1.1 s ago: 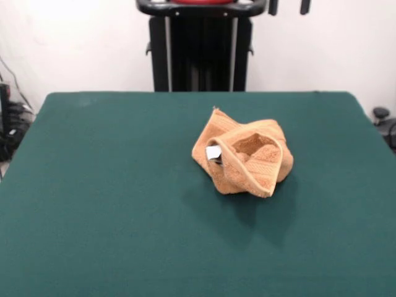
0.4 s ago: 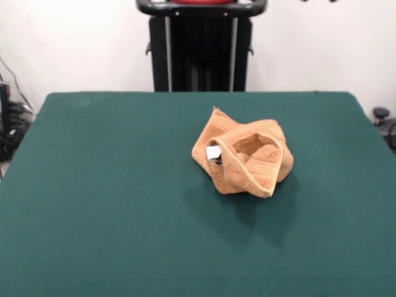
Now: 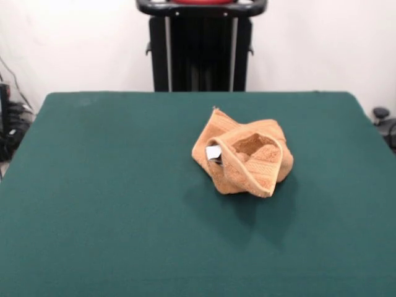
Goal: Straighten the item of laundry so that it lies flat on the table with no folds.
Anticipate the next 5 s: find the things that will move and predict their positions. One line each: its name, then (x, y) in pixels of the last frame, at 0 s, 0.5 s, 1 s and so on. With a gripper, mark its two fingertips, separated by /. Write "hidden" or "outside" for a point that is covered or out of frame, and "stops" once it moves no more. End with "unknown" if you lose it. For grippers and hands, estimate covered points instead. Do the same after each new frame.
gripper: outside (326, 3)/(302, 1) (283, 28)/(257, 25) (269, 22)/(244, 20) (264, 5)/(240, 4) (276, 2)/(252, 2) (283, 22)/(259, 23) (296, 44)/(272, 45) (310, 62)/(286, 63) (318, 82)/(292, 85) (311, 105)/(285, 107)

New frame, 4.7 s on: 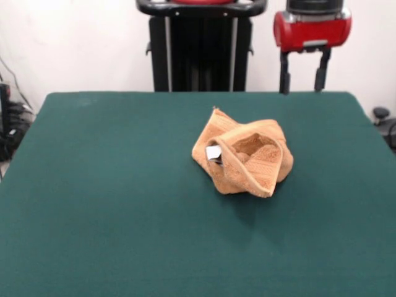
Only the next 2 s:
gripper: (317, 93)/(291, 96) (299, 110)/(273, 112) (280, 116)/(255, 118) (280, 118)/(254, 119) (277, 124)/(252, 126)

